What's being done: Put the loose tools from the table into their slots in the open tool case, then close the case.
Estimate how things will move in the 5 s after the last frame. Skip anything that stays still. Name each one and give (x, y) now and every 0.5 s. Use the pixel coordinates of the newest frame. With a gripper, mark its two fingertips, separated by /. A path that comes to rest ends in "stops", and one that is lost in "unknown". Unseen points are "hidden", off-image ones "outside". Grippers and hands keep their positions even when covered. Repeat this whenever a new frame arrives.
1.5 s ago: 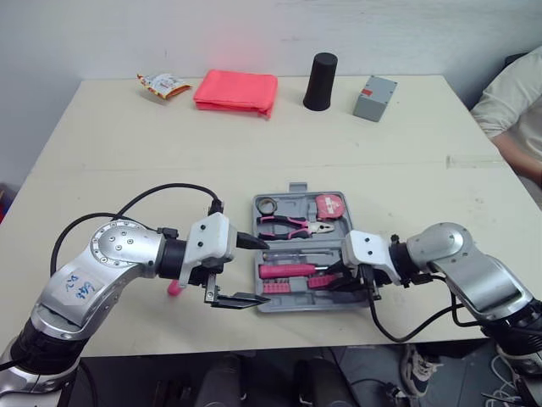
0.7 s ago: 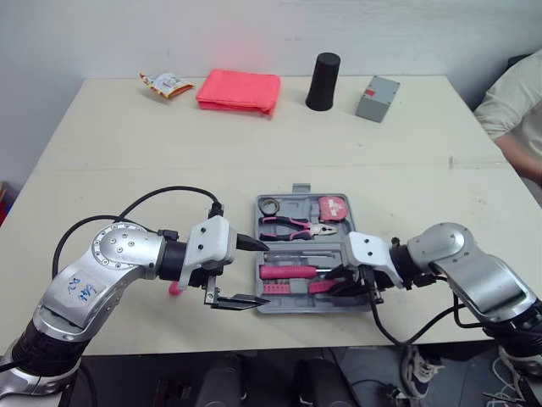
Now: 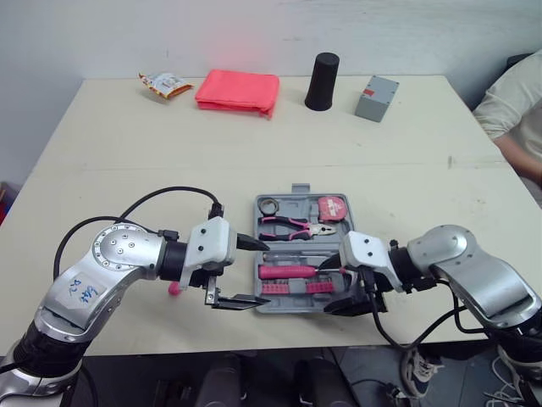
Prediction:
pink screwdriver: (192, 259) (192, 259) (192, 259) (192, 259) (192, 259) (192, 257) (192, 254) (235, 266) (306, 288) (322, 295) (319, 297)
left gripper: (270, 248)/(271, 301) (270, 246)/(270, 297) (269, 243)/(269, 294) (218, 251)/(228, 293) (102, 273)/(132, 298) (93, 275)/(124, 289) (155, 265)/(175, 272) (218, 268)/(229, 277) (282, 281)/(286, 297) (301, 286)/(303, 302) (300, 287)/(303, 306)
right gripper: (317, 269)/(324, 309) (318, 275)/(322, 301) (320, 281)/(321, 292) (357, 268)/(352, 279) (447, 232)/(431, 255) (436, 217)/(424, 253) (358, 216)/(359, 266) (342, 231)/(347, 285) (366, 258)/(370, 310) (374, 263)/(373, 313) (374, 253)/(369, 301)

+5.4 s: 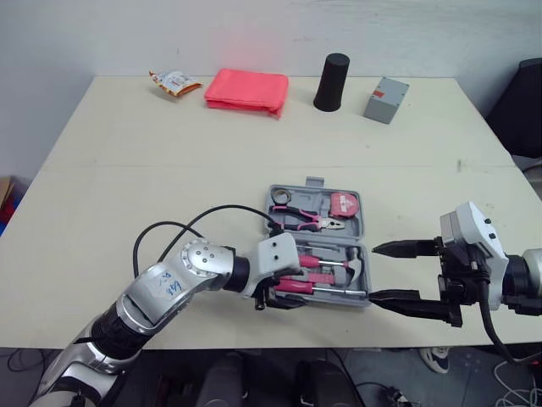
grey tool case: (315, 246) (316, 246) (316, 247) (313, 247) (311, 247) (311, 250) (311, 254) (311, 255) stops
pink screwdriver: (317, 289) (316, 289) (316, 290) (313, 290) (311, 292) (312, 296) (313, 300) (312, 302) (311, 303) stops
pink bit holder: (301, 276) (301, 276) (301, 277) (299, 277) (297, 279) (298, 283) (299, 287) (298, 289) (297, 290) stops
left gripper: (304, 272)/(307, 303) (308, 282)/(308, 287) (307, 285)/(306, 290) (290, 293)/(290, 297) (273, 290)/(273, 295) (269, 268)/(268, 272) (266, 245)/(263, 250) (265, 237)/(263, 242) (265, 230)/(263, 233) (267, 223)/(266, 226) (266, 223)/(265, 226)
right gripper: (371, 249)/(367, 296) (370, 257)/(365, 301) (369, 258)/(363, 302) (374, 255)/(365, 298) (375, 250)/(366, 285) (363, 247)/(360, 266) (351, 243)/(354, 248) (348, 235)/(350, 239) (345, 226)/(346, 230) stops

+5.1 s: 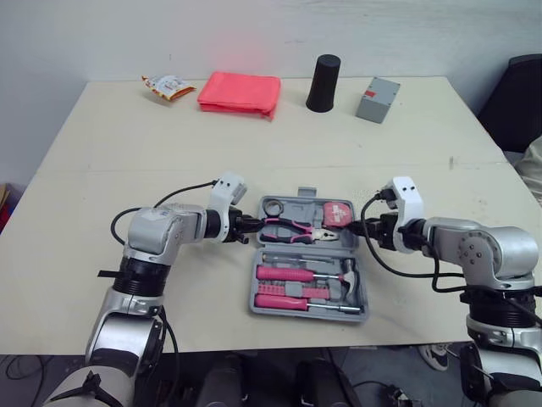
grey tool case: (308, 258) (309, 255) (312, 223) (312, 219) (314, 226) (316, 233) (321, 235) (325, 237) (323, 237) (319, 237) (311, 238)
pink screwdriver: (307, 305) (307, 303) (309, 265) (308, 247) hidden hidden hidden hidden hidden hidden hidden
pink bit holder: (294, 292) (295, 289) (297, 254) (296, 237) hidden hidden hidden hidden hidden hidden hidden
left gripper: (266, 223)/(264, 226) (263, 220)/(261, 223) (263, 196)/(262, 200) (257, 191)/(257, 195) (252, 186)/(252, 189) (252, 184)/(252, 187) (269, 195)/(269, 198) (289, 207)/(289, 210) (316, 222)/(315, 225) (336, 234)/(335, 237) (328, 235)/(327, 238)
right gripper: (346, 225)/(347, 228) (351, 223)/(352, 226) (358, 197)/(359, 201) (357, 208)/(356, 212) (349, 248)/(348, 252) (346, 276)/(346, 281) (364, 264)/(363, 267) (375, 254)/(374, 258) (357, 259)/(356, 262) (341, 262)/(340, 265) (333, 260)/(332, 263)

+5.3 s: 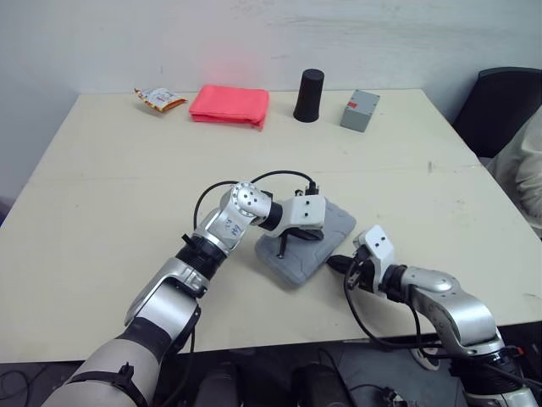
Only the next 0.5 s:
left gripper: (324, 235)/(323, 238) (232, 213)/(233, 243)
right gripper: (328, 259)/(327, 262) (406, 231)/(398, 261)

